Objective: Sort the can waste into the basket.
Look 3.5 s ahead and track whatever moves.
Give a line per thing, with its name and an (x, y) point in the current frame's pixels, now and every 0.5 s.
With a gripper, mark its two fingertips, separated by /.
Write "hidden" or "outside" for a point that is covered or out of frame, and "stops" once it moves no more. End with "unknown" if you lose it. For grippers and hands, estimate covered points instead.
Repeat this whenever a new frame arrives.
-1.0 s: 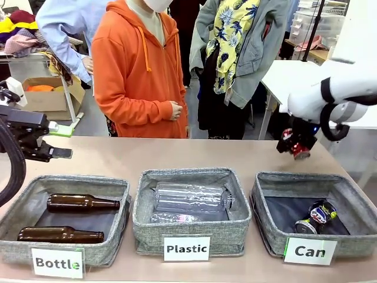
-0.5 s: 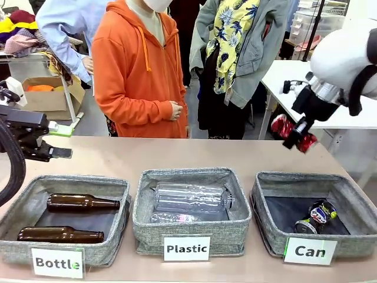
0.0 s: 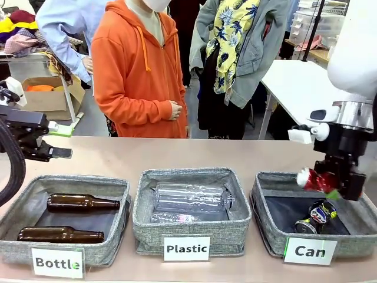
crushed red can: (323, 182) (329, 177) (332, 188) (339, 217) (332, 217) stops
crushed black Pepsi can: (316, 218) (316, 218) (315, 218) (310, 217) (305, 216) stops
robot's right gripper: (325, 204)/(325, 204) (336, 199)/(336, 199) (329, 197)/(336, 201) (324, 191)/(342, 203) (301, 171)/(309, 179) (281, 137)/(284, 120) (275, 130)/(279, 106) (276, 130)/(280, 105)

